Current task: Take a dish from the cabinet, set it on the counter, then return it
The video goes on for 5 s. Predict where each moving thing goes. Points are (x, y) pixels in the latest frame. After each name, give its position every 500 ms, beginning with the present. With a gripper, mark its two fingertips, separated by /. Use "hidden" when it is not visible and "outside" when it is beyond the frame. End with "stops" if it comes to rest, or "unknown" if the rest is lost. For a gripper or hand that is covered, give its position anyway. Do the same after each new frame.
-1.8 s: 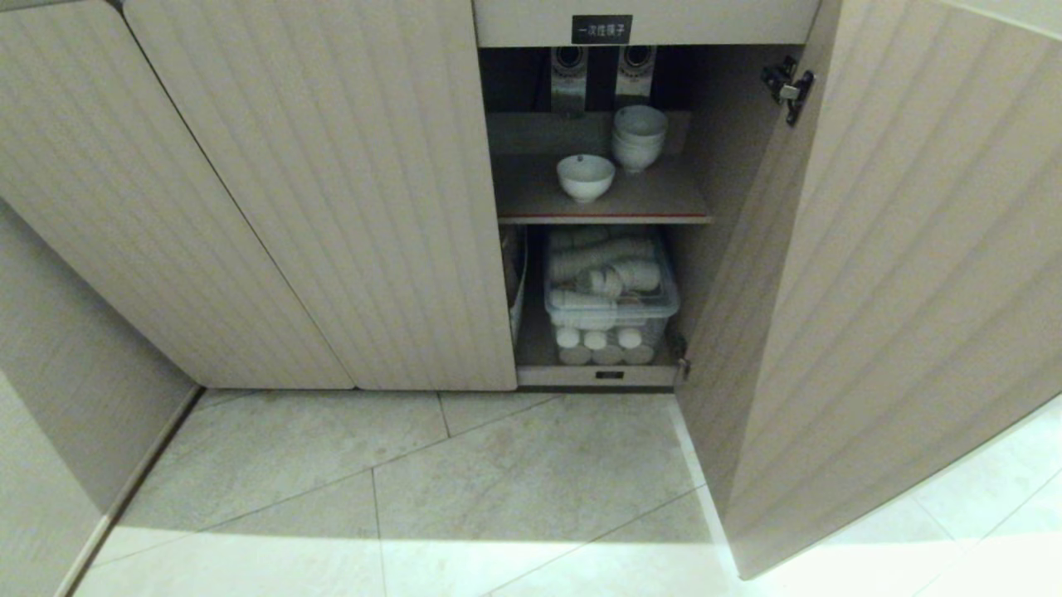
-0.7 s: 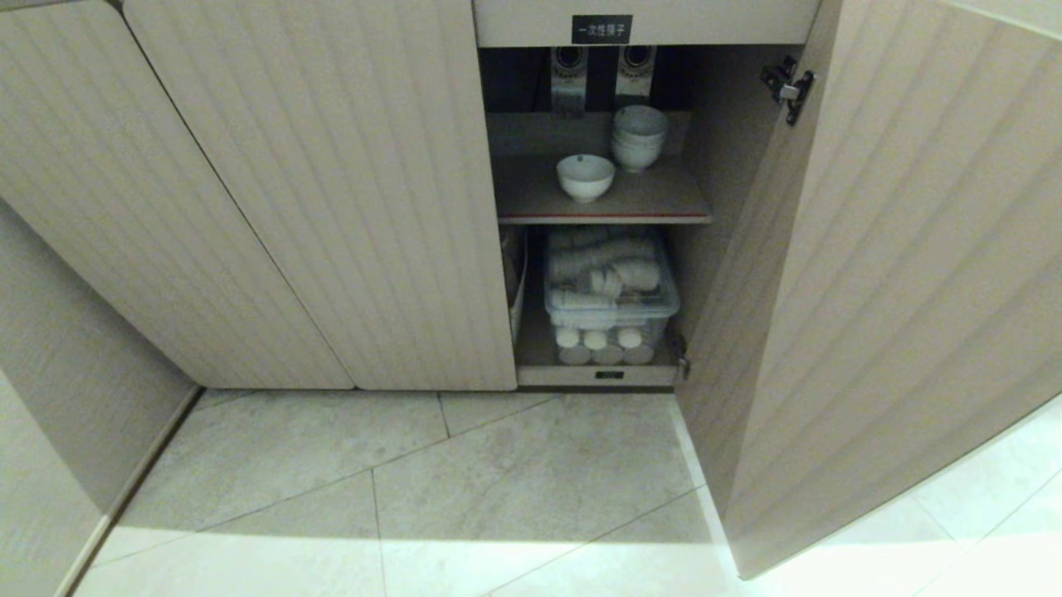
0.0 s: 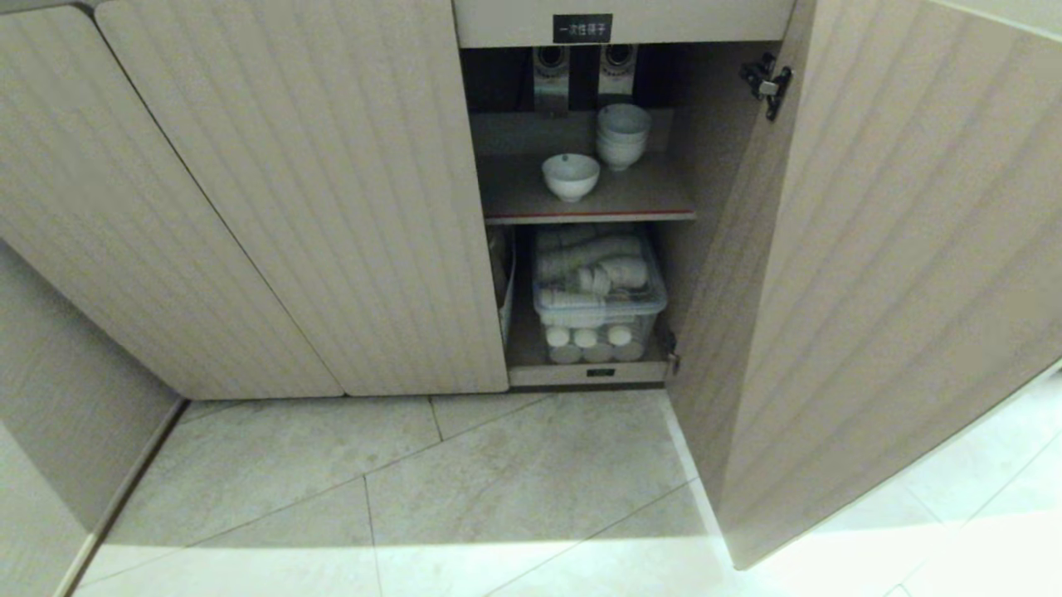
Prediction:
white bowl: (571, 176) (614, 177) (662, 179) (666, 179) (665, 179) (665, 179) (666, 180) (676, 198) (692, 229) (705, 255) (712, 269)

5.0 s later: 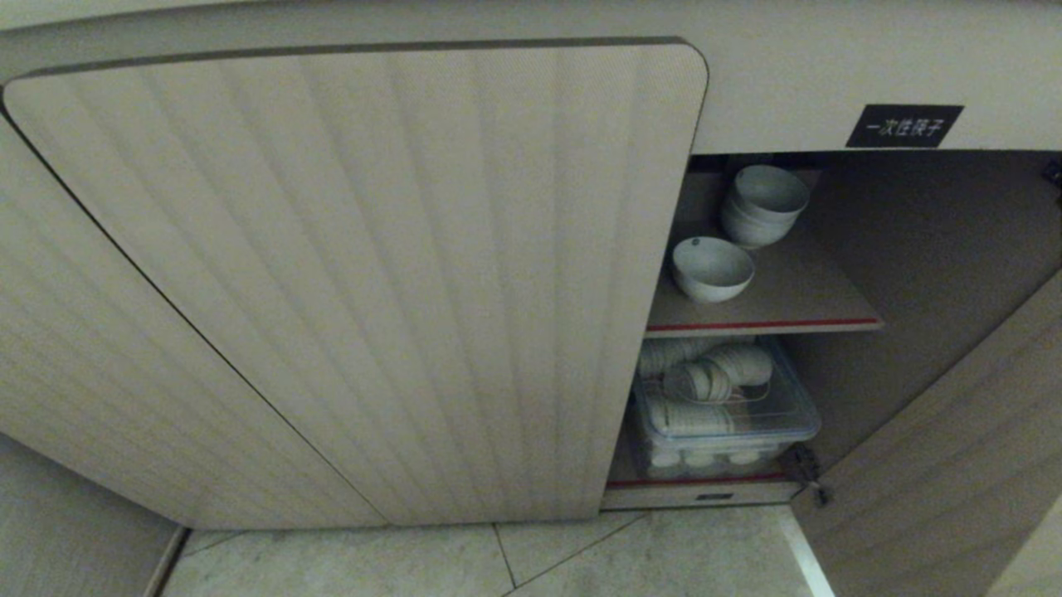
robot's right gripper: outside outside outside outside outside (1060, 571)/outside (1002, 502)/(1005, 501) (918, 468)/(921, 467) (845, 409)/(847, 408) (812, 357)/(814, 357) (796, 328)/(798, 328)

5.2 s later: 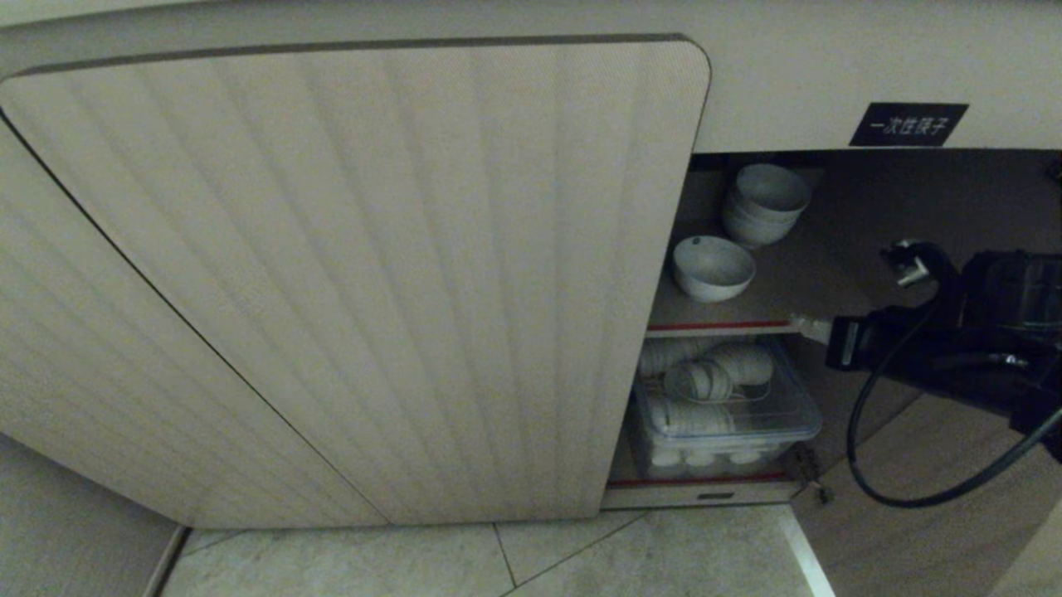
robot's right gripper: (793, 323)/(795, 323) (779, 300)/(781, 301) (770, 286)/(772, 287) (762, 282)/(772, 283) (746, 276)/(785, 280) (737, 272)/(787, 279) (722, 265)/(775, 273) (715, 264)/(769, 273) stops

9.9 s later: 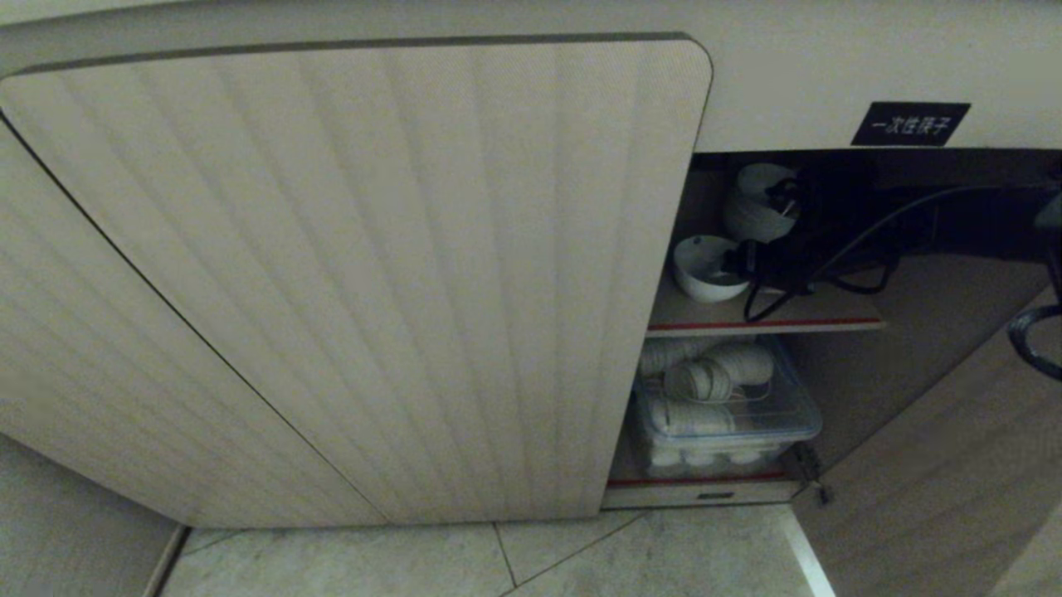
robot's right gripper: (703, 273)/(759, 286) (705, 275)/(761, 288) (704, 272)/(761, 285) (706, 272)/(762, 281) (706, 270)/(761, 279) (704, 270)/(760, 279) (714, 271)/(749, 276) (728, 273)/(734, 274) (728, 275)/(734, 276) stops

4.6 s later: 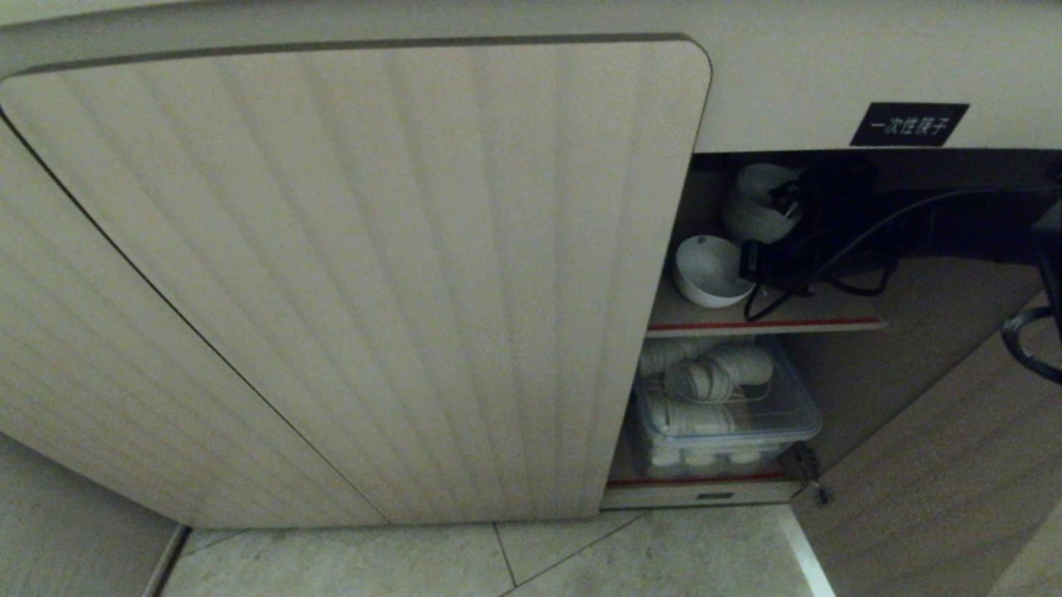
white bowl: (714, 272) (717, 277) (720, 282) (723, 287) (726, 293) (729, 293) (734, 296) (743, 305) (759, 330) (778, 351) (808, 379)
robot's right gripper: (730, 280)/(737, 282) (733, 281)/(739, 284) (735, 289)/(742, 291) (739, 297)/(746, 299) (744, 300)/(750, 302) (748, 299)/(754, 301) (751, 298)/(757, 300) (761, 310)/(768, 312) (777, 336)/(784, 338) (797, 357)/(804, 360) (824, 380)/(831, 382)

